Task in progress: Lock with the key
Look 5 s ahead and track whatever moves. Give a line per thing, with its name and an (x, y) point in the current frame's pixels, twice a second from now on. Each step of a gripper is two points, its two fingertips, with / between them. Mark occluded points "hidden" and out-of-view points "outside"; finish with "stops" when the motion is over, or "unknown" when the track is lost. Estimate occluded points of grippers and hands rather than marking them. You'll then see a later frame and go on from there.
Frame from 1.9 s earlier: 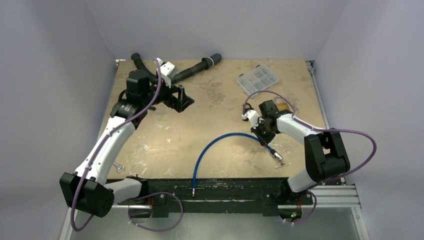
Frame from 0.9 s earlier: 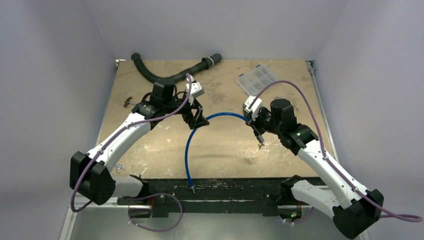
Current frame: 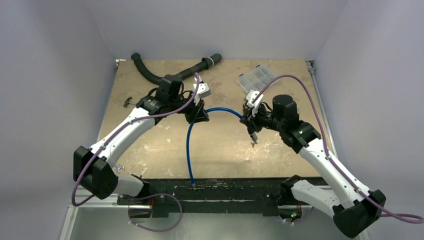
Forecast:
blue cable lock: (213, 132) (214, 137) (214, 137) (213, 135) (214, 136) (214, 140) (217, 140) (211, 142) stops
small metal keys on ring: (254, 144) (254, 155) (251, 155) (251, 149) (251, 151) (251, 152) (252, 150) (251, 151) (252, 155) stops
robot's left gripper: (209, 117)/(209, 119) (207, 121)/(207, 123) (204, 120)/(204, 121) (204, 121)/(204, 122) (207, 124)/(207, 125) (214, 124)/(215, 124) (216, 132)/(216, 133) (219, 125)/(219, 129) (186, 116)/(191, 134) (196, 158)/(189, 168) (191, 166)/(184, 173)
robot's right gripper: (239, 120)/(241, 117) (232, 131)/(239, 113) (232, 137)/(235, 127) (232, 133)/(233, 131) (234, 127)/(235, 125) (236, 123)/(236, 121) (234, 133)/(235, 131) (235, 132)/(235, 130) (235, 133)/(236, 131) stops

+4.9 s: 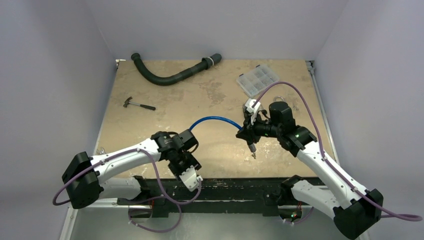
blue cable lock: (212, 140) (211, 142) (214, 138) (218, 124) (222, 110) (224, 105) (224, 104) (226, 102) (227, 101) (230, 103) (231, 101)
small metal keys on ring: (254, 156) (254, 158) (251, 156) (247, 146) (244, 136) (244, 132) (245, 132) (247, 131) (250, 131) (254, 129) (252, 127)
robot's left gripper: (191, 167)/(183, 173) (188, 171)/(187, 171) (196, 169)/(195, 170) (216, 134)/(216, 135) (223, 127)/(223, 129) (221, 129)/(222, 130) (220, 130)/(220, 131) (220, 128)/(221, 130) (228, 126)/(228, 127) (233, 127)/(234, 128) (231, 125)/(232, 126)
robot's right gripper: (236, 134)/(237, 133) (236, 136)/(237, 135) (235, 133)/(236, 131) (240, 107)/(241, 107) (239, 100)/(240, 99) (239, 101)/(241, 100) (239, 101)/(241, 100) (239, 101)/(241, 100) stops

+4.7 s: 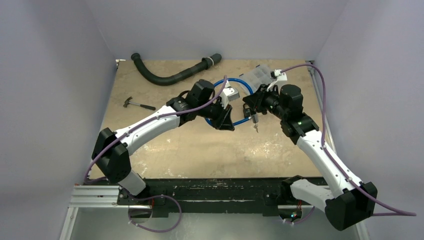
blue cable lock: (231, 103) (230, 98) (230, 93) (227, 84) (225, 71) (222, 58) (221, 57) (219, 57) (218, 57) stops
small metal keys on ring: (256, 127) (249, 127) (241, 127) (235, 120) (231, 108) (226, 96) stops
robot's left gripper: (234, 127)/(234, 128) (228, 120)/(229, 122) (224, 102)/(230, 115) (204, 76)/(214, 88) (188, 84)/(199, 91) (208, 92)/(217, 98) (213, 91)/(219, 95) (217, 93)/(224, 98) (220, 90)/(224, 93) (224, 93)/(224, 93) (223, 93)/(224, 93)
robot's right gripper: (243, 99)/(245, 99) (241, 96)/(243, 96) (241, 98)/(243, 99) (239, 86)/(240, 87) (236, 70)/(237, 71) (233, 65)/(234, 66) (231, 65)/(232, 66) (229, 65)/(230, 66) stops

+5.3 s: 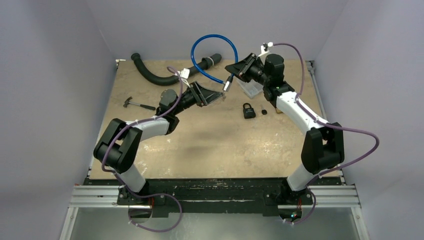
blue cable lock: (215, 59) (215, 58) (214, 59) (214, 60) (214, 60) (219, 58) (225, 56) (230, 54) (213, 89) (206, 117) (208, 125)
small metal keys on ring: (223, 97) (223, 97) (223, 98) (223, 99) (224, 99) (222, 102) (219, 105) (217, 107) (203, 104) (184, 90) (183, 93)
robot's left gripper: (218, 94)/(222, 94) (217, 93)/(220, 95) (221, 95)/(223, 95) (224, 94)/(225, 94) (225, 95)/(225, 95) (225, 97)/(225, 97) (229, 109)/(229, 109) (220, 105)/(220, 105) (205, 100)/(205, 100) (185, 87)/(185, 87) (181, 86)/(181, 86)
robot's right gripper: (227, 67)/(228, 68) (227, 66)/(228, 67) (227, 67)/(227, 68) (226, 69)/(227, 70) (226, 68)/(227, 69) (228, 68)/(228, 69) (239, 57)/(240, 58) (242, 63)/(242, 64) (226, 90)/(227, 90) (213, 107)/(214, 106) (213, 113)/(213, 112)

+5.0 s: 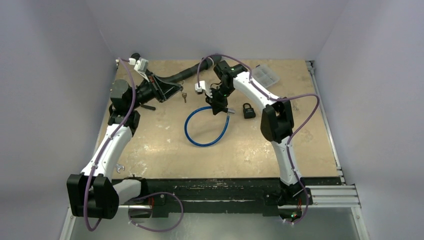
blue cable lock: (208, 125) (200, 124) (196, 123) (196, 118) (196, 112) stops
small metal keys on ring: (184, 93) (181, 93) (180, 93) (180, 93) (180, 93) (188, 95) (199, 98) (211, 101) (223, 116) (236, 133) (232, 117)
robot's left gripper: (182, 86)/(182, 86) (181, 88)/(181, 88) (179, 87)/(179, 87) (179, 87)/(179, 87) (179, 88)/(179, 88) (180, 88)/(180, 88) (180, 83)/(180, 83) (206, 94)/(206, 94) (235, 120)/(235, 120) (236, 128)/(236, 128) (234, 113)/(234, 113)
robot's right gripper: (213, 114)/(213, 112) (204, 110)/(204, 108) (203, 114)/(203, 113) (207, 108)/(208, 107) (204, 104)/(208, 101) (199, 102)/(210, 95) (214, 79)/(225, 74) (250, 89)/(263, 86) (257, 97)/(271, 94) (259, 100)/(274, 97) (261, 99)/(276, 97)

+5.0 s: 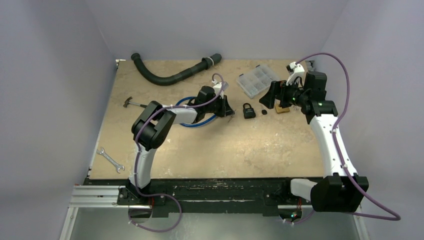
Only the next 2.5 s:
robot's left gripper: (234, 113)/(234, 113) (231, 112)/(231, 112) (225, 109)/(233, 110) (202, 95)/(214, 99) (155, 115)/(170, 116) (144, 119)/(161, 117)
robot's right gripper: (261, 99)/(276, 97) (261, 100)/(276, 97) (260, 100)/(275, 97) (261, 110)/(275, 103) (260, 125)/(273, 116) (259, 123)/(273, 115)

